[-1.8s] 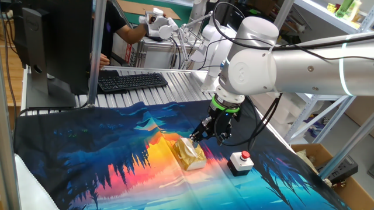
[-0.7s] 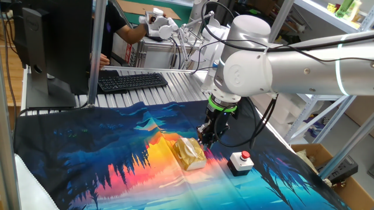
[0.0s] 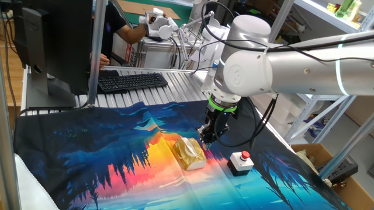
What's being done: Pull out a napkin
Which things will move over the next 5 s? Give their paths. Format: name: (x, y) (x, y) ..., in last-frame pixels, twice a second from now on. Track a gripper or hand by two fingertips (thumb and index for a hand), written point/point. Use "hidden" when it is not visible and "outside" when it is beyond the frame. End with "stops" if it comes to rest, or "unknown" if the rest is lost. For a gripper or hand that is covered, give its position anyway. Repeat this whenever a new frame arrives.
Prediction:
gripper: (205, 148)/(205, 148) (205, 148)/(205, 148) (204, 146)/(204, 146) (202, 142)/(202, 142) (199, 138)/(199, 138) (196, 141)/(196, 141) (195, 143)/(195, 143) (193, 143)/(196, 142) (190, 145)/(198, 143) (190, 144)/(197, 142) (187, 143)/(195, 141)

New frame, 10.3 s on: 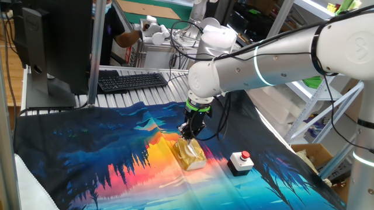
gripper: (187, 143)/(187, 143) (187, 143)/(187, 143) (188, 143)/(188, 143) (188, 143)/(188, 143) (184, 145)/(191, 143) (184, 147)/(192, 144) (185, 146)/(190, 145) (187, 145)/(187, 145) (186, 144)/(186, 144) (185, 141)/(185, 141) (187, 134)/(187, 134)

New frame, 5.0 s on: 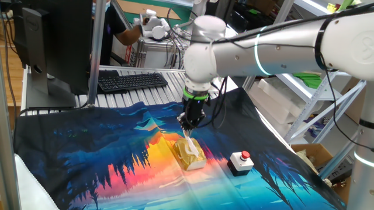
white napkin: (191, 144) (193, 140) (196, 135) (198, 131) (199, 128) (203, 130) (209, 124) (212, 122) (214, 125) (219, 127) (217, 135)
yellow tissue pack: (189, 155) (189, 154) (189, 153) (189, 149) (190, 146) (193, 158) stops
human hand on the right: (146, 20)/(157, 17) (148, 16)/(159, 13) (151, 12)/(162, 9) (153, 9)/(163, 6) (154, 8)/(164, 4) (155, 6)/(165, 3) (155, 5)/(166, 2) (156, 5)/(167, 2) (159, 6)/(169, 3) (162, 9)/(172, 5) (162, 9)/(174, 5)
gripper: (187, 135)/(187, 135) (193, 129)/(193, 129) (199, 123)/(199, 123) (204, 119)/(204, 119) (209, 115)/(209, 115) (211, 113)/(211, 113) (213, 111)/(213, 111) (210, 110)/(210, 110) (216, 109)/(216, 109) (223, 114)/(223, 114) (222, 114)/(223, 114)

